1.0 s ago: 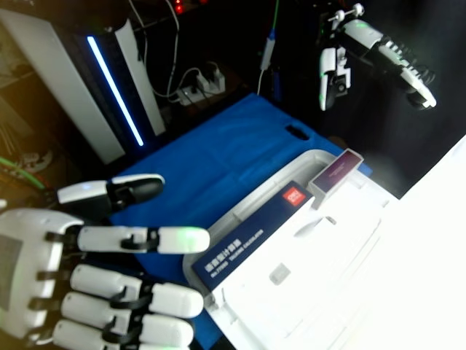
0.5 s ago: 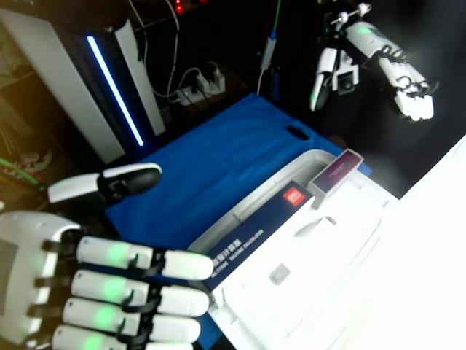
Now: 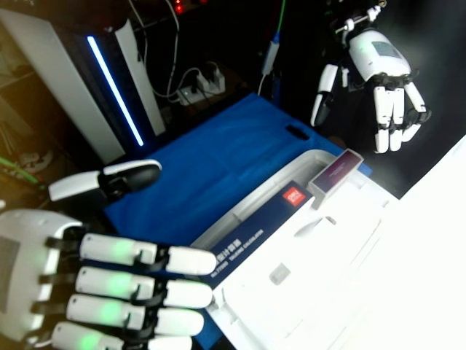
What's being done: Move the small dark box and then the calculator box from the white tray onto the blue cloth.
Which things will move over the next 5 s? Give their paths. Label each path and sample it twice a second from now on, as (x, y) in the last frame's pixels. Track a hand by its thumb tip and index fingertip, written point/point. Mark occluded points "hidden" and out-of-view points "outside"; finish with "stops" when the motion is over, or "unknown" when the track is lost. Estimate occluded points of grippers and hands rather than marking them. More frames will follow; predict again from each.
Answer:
small dark purple and white box: (336, 179) (336, 179) (336, 179) (336, 174) (337, 166) (333, 155) (309, 131) (281, 114) (253, 122) (250, 142) (250, 142)
left robot hand: (159, 168)/(215, 262) (161, 166)/(218, 253) (163, 161)/(223, 243) (163, 156)/(224, 235) (164, 153)/(225, 229) (162, 149)/(225, 224) (165, 148)/(229, 219) (162, 148)/(226, 220) (165, 147)/(230, 218) (168, 146)/(233, 214) (170, 147)/(235, 214)
right robot hand: (314, 125)/(381, 152) (315, 139)/(371, 170) (319, 148)/(367, 180) (324, 148)/(365, 176) (331, 144)/(361, 166) (333, 133)/(353, 153) (308, 106)/(326, 115) (288, 90)/(300, 103) (265, 100)/(272, 124) (258, 121)/(273, 145) (250, 112)/(267, 141)

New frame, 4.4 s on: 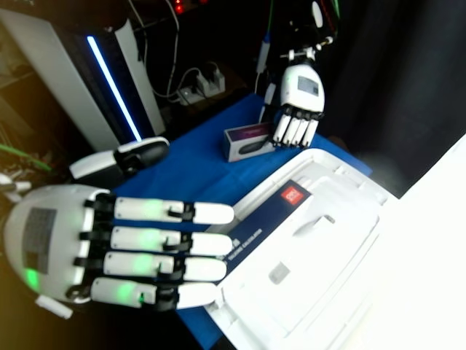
navy and white calculator box: (255, 243) (256, 243) (257, 244) (258, 244) (258, 244) (258, 244) (258, 244) (253, 243) (250, 214) (239, 187) (224, 174)
left robot hand: (167, 145)/(233, 214) (169, 147)/(235, 214) (171, 149)/(237, 214) (175, 163)/(241, 235) (204, 183)/(274, 268) (219, 211)/(282, 289) (217, 232)/(267, 291) (212, 241)/(247, 277) (209, 207)/(250, 243) (191, 182)/(234, 212) (180, 168)/(222, 192)
right robot hand: (260, 122)/(274, 146) (252, 114)/(268, 142) (243, 106)/(263, 139) (242, 94)/(272, 128) (258, 100)/(314, 120) (261, 94)/(328, 104) (258, 90)/(330, 96) (256, 90)/(327, 96) (265, 96)/(334, 102) (277, 101)/(355, 114) (279, 104)/(355, 118)

